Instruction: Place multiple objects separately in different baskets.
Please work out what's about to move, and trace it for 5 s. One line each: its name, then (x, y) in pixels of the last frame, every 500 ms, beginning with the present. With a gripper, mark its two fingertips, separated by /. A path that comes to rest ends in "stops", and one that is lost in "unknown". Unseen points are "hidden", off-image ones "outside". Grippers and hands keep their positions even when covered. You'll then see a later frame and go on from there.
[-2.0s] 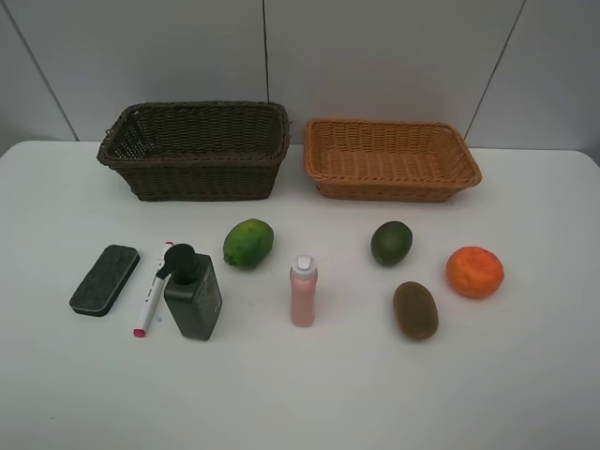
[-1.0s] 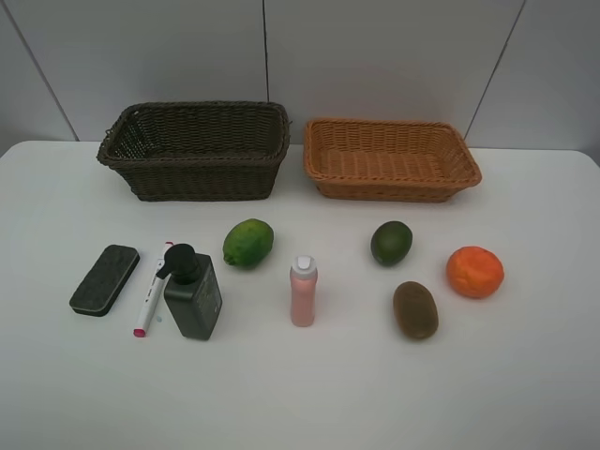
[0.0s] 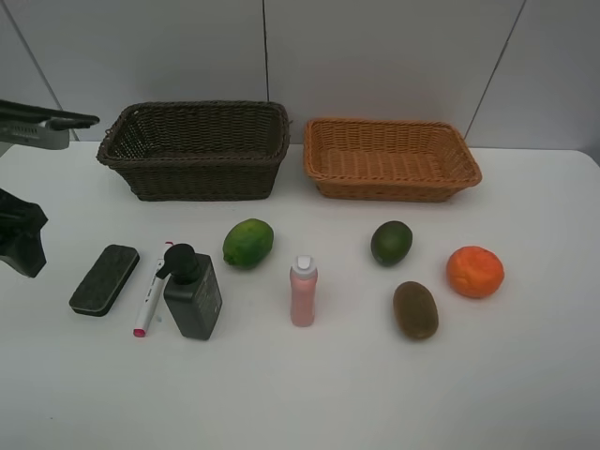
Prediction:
black board eraser: (104, 280) (104, 280) (104, 280) (103, 277) (99, 266) (99, 266) (103, 238) (130, 121) (158, 128) (171, 162) (171, 162)
left gripper: (0, 264)/(34, 277) (2, 269)/(72, 281) (36, 289)/(100, 296) (55, 287)/(115, 292) (72, 276)/(128, 280) (74, 276)/(123, 281) (77, 250)/(120, 251) (107, 133)/(147, 132) (131, 120)/(173, 117) (133, 111)/(181, 105) (101, 84)/(159, 77)

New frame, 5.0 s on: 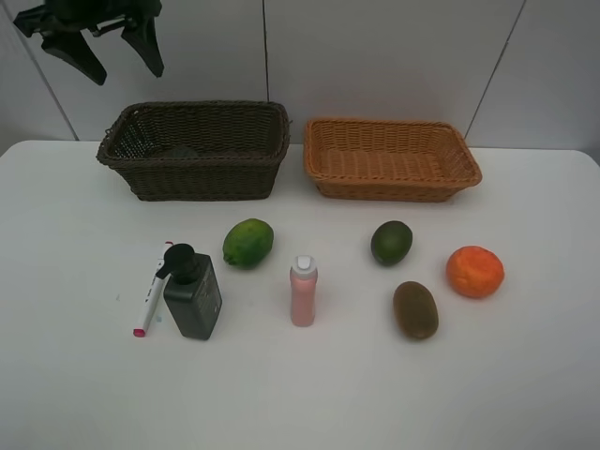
white marker with red ends: (154, 289) (154, 289) (154, 289) (154, 289) (154, 289) (154, 289) (154, 289) (153, 289) (149, 263) (151, 197) (174, 109)
left gripper: (101, 84)/(159, 77) (24, 236)/(99, 229) (55, 267)/(124, 257) (90, 280)/(151, 268) (123, 263)/(180, 249) (119, 274)/(176, 259) (124, 277)/(176, 261) (130, 279)/(168, 266) (139, 252)/(160, 245) (142, 182)/(161, 178) (165, 90)/(181, 86)

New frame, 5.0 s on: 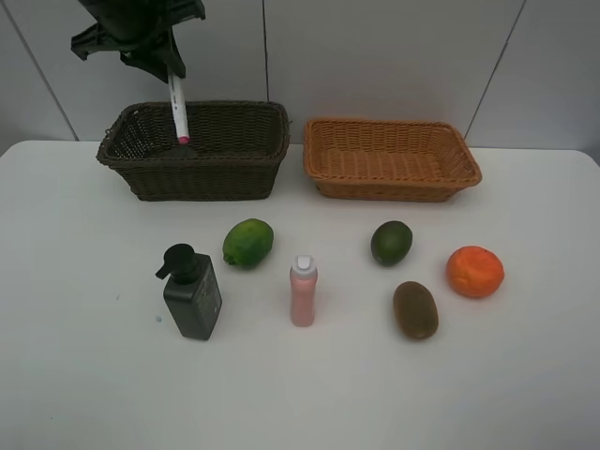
white marker with red ends: (177, 101) (185, 111) (193, 136) (193, 136) (193, 136) hidden (193, 136) (193, 136) (193, 136) hidden hidden
left gripper: (168, 82)/(184, 77) (175, 94)/(190, 89) (158, 98)/(204, 89) (152, 85)/(208, 77) (185, 104)/(246, 105) (121, 213)/(196, 228) (106, 262)/(186, 278) (115, 279)/(190, 288) (140, 285)/(210, 296) (151, 292)/(216, 305) (164, 298)/(209, 308)

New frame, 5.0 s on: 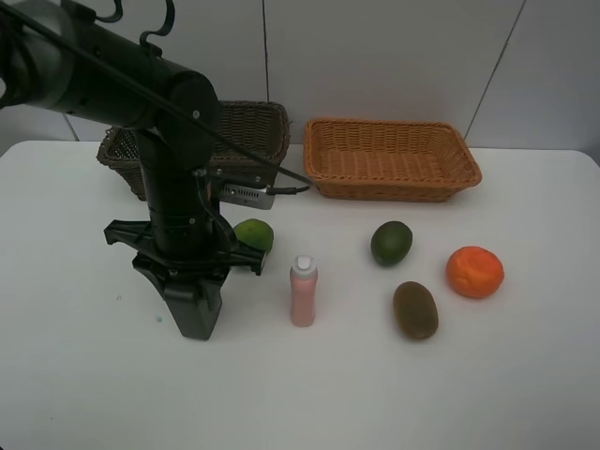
white marker with red ends: hidden hidden hidden (190, 138) (175, 151) (166, 158) stops
dark pump bottle: (191, 292) (201, 247) (204, 153) (187, 96) (201, 133) (190, 144) stops
left gripper: (165, 298)/(208, 308) (176, 253)/(217, 262) (180, 159)/(219, 164) (163, 101)/(202, 99) (171, 132)/(218, 128) (179, 103)/(233, 90) (242, 95)/(299, 92) (291, 143)/(348, 162) (294, 205)/(348, 237) (285, 234)/(338, 275) (273, 249)/(319, 293)

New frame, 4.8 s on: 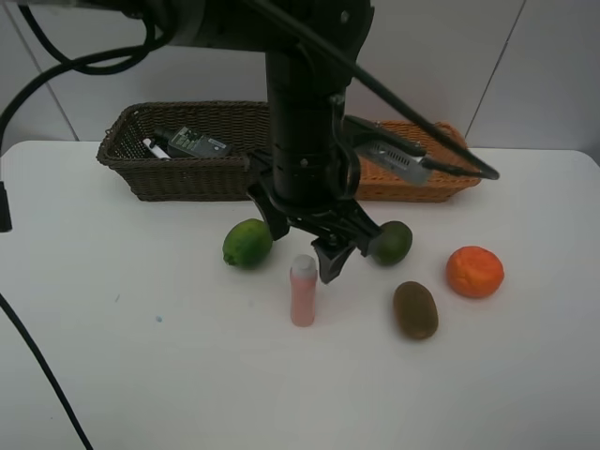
pink bottle with white cap: (303, 291) (303, 291) (303, 291) (303, 291) (303, 291) (298, 294) (298, 294) (301, 284) (309, 127) (213, 88) (216, 135)
left gripper: (277, 240)/(325, 283) (270, 262)/(313, 307) (274, 271)/(315, 314) (277, 276)/(317, 319) (284, 282)/(318, 316) (289, 284)/(312, 309) (290, 284)/(312, 308) (291, 273)/(314, 298) (301, 120)/(326, 139) (203, 82)/(229, 92) (195, 123)/(228, 127)

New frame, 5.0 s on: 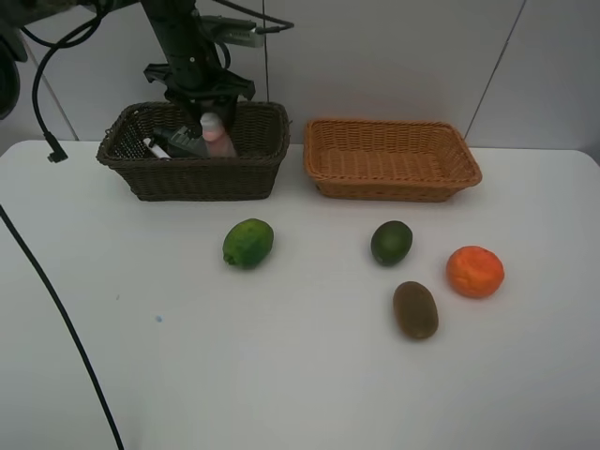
left gripper: (196, 127)/(229, 130) (177, 98)/(220, 103) (71, 129)/(98, 135) outside outside outside outside outside outside outside outside

